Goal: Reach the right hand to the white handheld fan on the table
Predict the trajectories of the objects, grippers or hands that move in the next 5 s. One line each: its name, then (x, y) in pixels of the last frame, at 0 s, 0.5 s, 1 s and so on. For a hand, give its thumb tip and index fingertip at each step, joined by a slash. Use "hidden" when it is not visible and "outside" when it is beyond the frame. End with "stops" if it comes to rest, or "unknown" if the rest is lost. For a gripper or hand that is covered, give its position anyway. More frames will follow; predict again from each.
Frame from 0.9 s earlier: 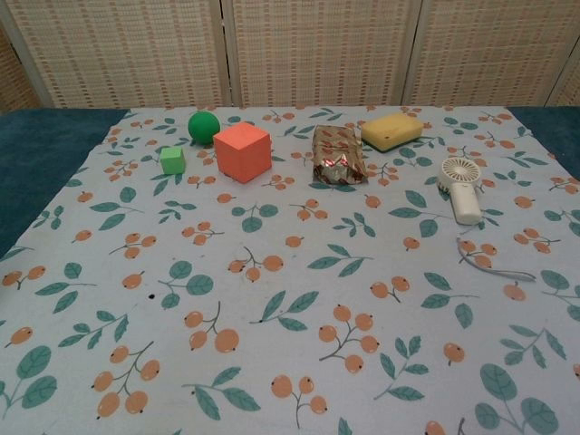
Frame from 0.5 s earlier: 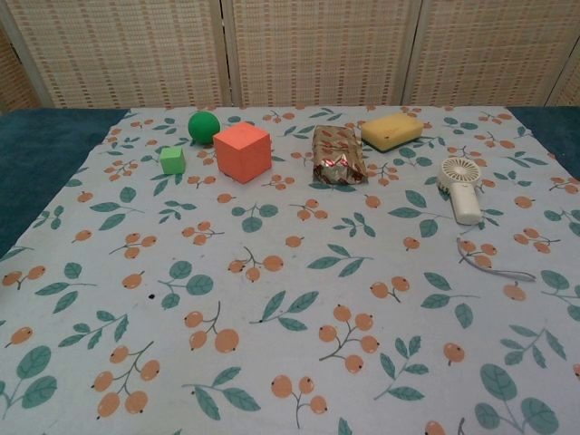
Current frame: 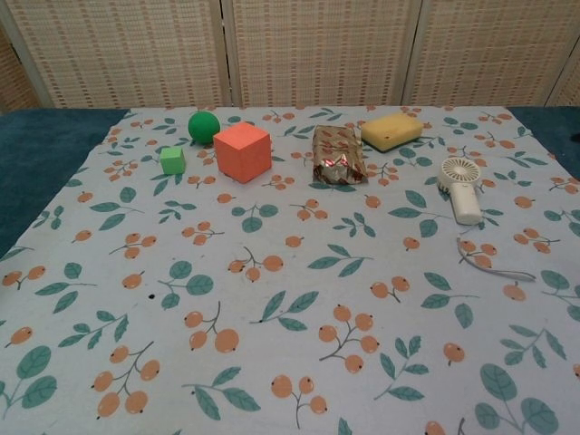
right robot hand: (578, 177)/(571, 139) (552, 194)/(511, 165) (523, 208)/(483, 183) (518, 213)/(481, 189) (517, 208)/(482, 184) (512, 207)/(478, 184) (505, 206)/(471, 183) stops

